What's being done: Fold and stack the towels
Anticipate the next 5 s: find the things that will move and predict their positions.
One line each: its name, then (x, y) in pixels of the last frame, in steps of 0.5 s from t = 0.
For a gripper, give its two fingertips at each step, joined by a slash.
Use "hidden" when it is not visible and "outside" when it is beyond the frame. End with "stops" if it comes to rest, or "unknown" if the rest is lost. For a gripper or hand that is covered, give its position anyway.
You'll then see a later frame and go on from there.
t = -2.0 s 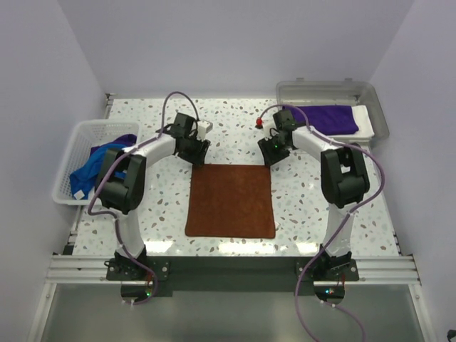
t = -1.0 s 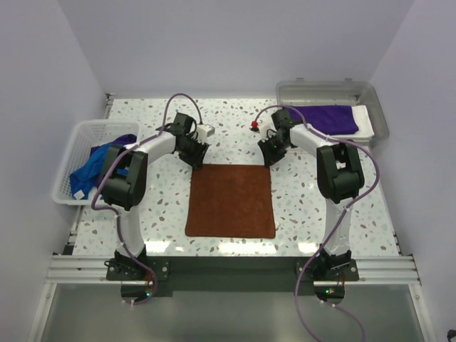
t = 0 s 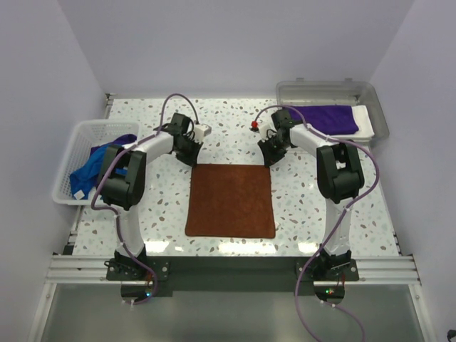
brown towel: (231, 202) (230, 188) (230, 178) (230, 184) (230, 189) (231, 193) (232, 195) (232, 195) (233, 195) (232, 197) (229, 198)
robot's left gripper: (197, 166)/(197, 166) (193, 156)/(193, 156) (191, 144)/(191, 144) (186, 158)/(186, 158) (187, 183)/(187, 183) (187, 191)/(187, 191) (189, 205)/(189, 205) (183, 189)/(198, 188) (208, 210)/(215, 211) (199, 215)/(209, 214) (199, 204)/(205, 204)
robot's right gripper: (266, 166)/(266, 166) (263, 150)/(263, 150) (265, 143)/(265, 143) (268, 147)/(268, 147) (273, 174)/(274, 174) (275, 185)/(275, 185) (275, 195)/(275, 195) (264, 186)/(270, 185) (262, 200)/(266, 199) (269, 205)/(276, 204) (260, 181)/(263, 181)

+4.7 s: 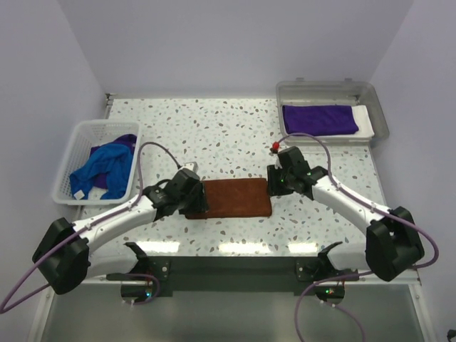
brown towel: (229, 198) (229, 198) (228, 198) (225, 197) (218, 194) stops
robot's left gripper: (197, 209)/(208, 208) (195, 214)/(197, 214) (193, 202)/(202, 200) (193, 190)/(196, 190) (188, 185)/(194, 184) (193, 172)/(215, 178) (247, 199)/(258, 212) (249, 204)/(255, 211) (247, 205)/(247, 205) (250, 199)/(250, 199) (252, 200)/(252, 200)
robot's right gripper: (267, 192)/(273, 191) (260, 184)/(263, 184) (263, 182)/(268, 181) (266, 209)/(271, 207) (267, 210)/(273, 209) (280, 188)/(299, 190) (284, 193)/(303, 199) (283, 196)/(301, 203) (271, 187)/(287, 197) (248, 183)/(261, 196) (237, 191)/(244, 196)

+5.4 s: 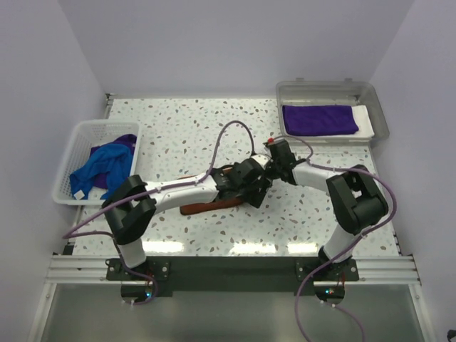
brown towel: (222, 189) (243, 151) (280, 112) (294, 111) (307, 110) (315, 113) (318, 116) stops
blue towel: (103, 170) (103, 170) (103, 170) (103, 170) (103, 170) (103, 170) (103, 170) (105, 170) (109, 170) (109, 170) (108, 145)
robot's left gripper: (241, 188)/(261, 199) (185, 150)/(209, 153) (160, 171)/(183, 172) (159, 174)/(182, 174) (159, 176)/(182, 176) (159, 176)/(182, 177) (159, 176)/(182, 177) (141, 151)/(166, 147) (98, 165)/(118, 153) (107, 155)/(109, 154) (94, 117)/(94, 117)
robot's right gripper: (245, 184)/(245, 184) (261, 136)/(261, 136) (297, 101)/(298, 101) (325, 107)/(326, 107) (333, 103)/(334, 103) (342, 101)/(342, 101) (343, 115)/(359, 115) (338, 106)/(363, 111) (248, 152)/(270, 148) (246, 180)/(266, 173) (248, 179)/(268, 172)

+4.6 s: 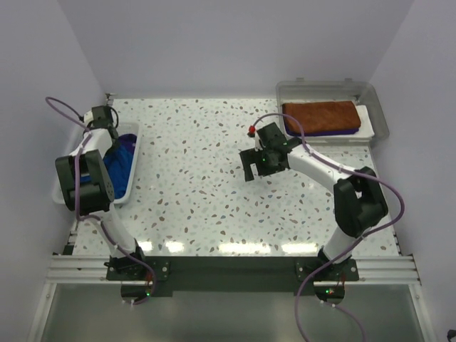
blue towel: (109, 170) (108, 142) (148, 157) (196, 180) (226, 194) (226, 193) (229, 178) (231, 141) (229, 172) (229, 180) (227, 183)
robot's left gripper: (108, 153)/(108, 153) (92, 109)/(92, 109) (171, 82)/(171, 82) (192, 188)/(211, 191) (184, 180)/(202, 180) (189, 175)/(202, 176) (200, 169)/(200, 169) (191, 125)/(191, 125) (184, 215)/(195, 215) (190, 179)/(203, 179) (189, 185)/(201, 186)
robot's right gripper: (246, 180)/(266, 173) (248, 179)/(269, 172) (255, 169)/(277, 162) (262, 164)/(285, 157) (252, 183)/(263, 179) (245, 186)/(255, 183) (250, 176)/(250, 176) (257, 132)/(258, 132) (263, 214)/(274, 208) (259, 173)/(268, 170) (257, 172)/(267, 169)

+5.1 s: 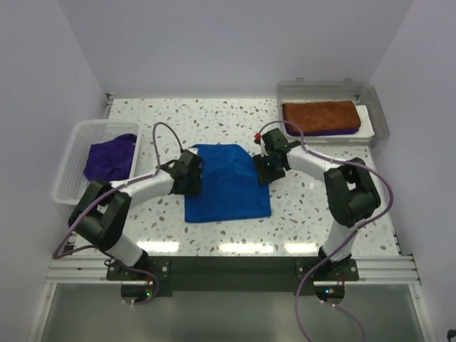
blue towel: (227, 185) (221, 195) stops
robot's left gripper: (187, 193)/(198, 193) (180, 211)/(192, 211) (178, 187)/(189, 186) (179, 189)/(190, 189) (178, 192)/(189, 192) (178, 193)/(189, 193) (177, 193)/(189, 193) (180, 185)/(188, 185) (179, 187)/(186, 187) (179, 186)/(183, 186) (182, 181)/(186, 181)
robot's right gripper: (259, 183)/(269, 181) (262, 202)/(273, 199) (245, 165)/(256, 161) (240, 171)/(245, 170) (234, 175)/(239, 173) (239, 176)/(244, 173) (242, 177)/(242, 177) (246, 169)/(246, 169) stops

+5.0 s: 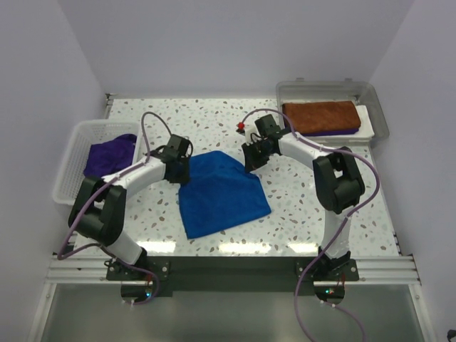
blue towel: (222, 194) (221, 194) (221, 194) (220, 176) (218, 144) (218, 128) (222, 140) (221, 148) (219, 151) (219, 153) (219, 162)
robot's left gripper: (182, 181)/(187, 181) (187, 183)/(194, 184) (190, 185)/(194, 186) (184, 175)/(184, 175) (172, 107)/(172, 107) (149, 68)/(149, 68) (142, 71)/(142, 71) (171, 57)/(171, 57) (178, 83)/(178, 83) (180, 114)/(180, 114) (179, 140)/(179, 140)
robot's right gripper: (246, 171)/(246, 171) (246, 171)/(246, 171) (246, 172)/(246, 172) (249, 166)/(249, 166) (260, 109)/(260, 109) (289, 83)/(289, 83) (314, 86)/(314, 86) (278, 60)/(278, 60) (258, 83)/(258, 83) (258, 116)/(258, 116) (260, 138)/(260, 138)

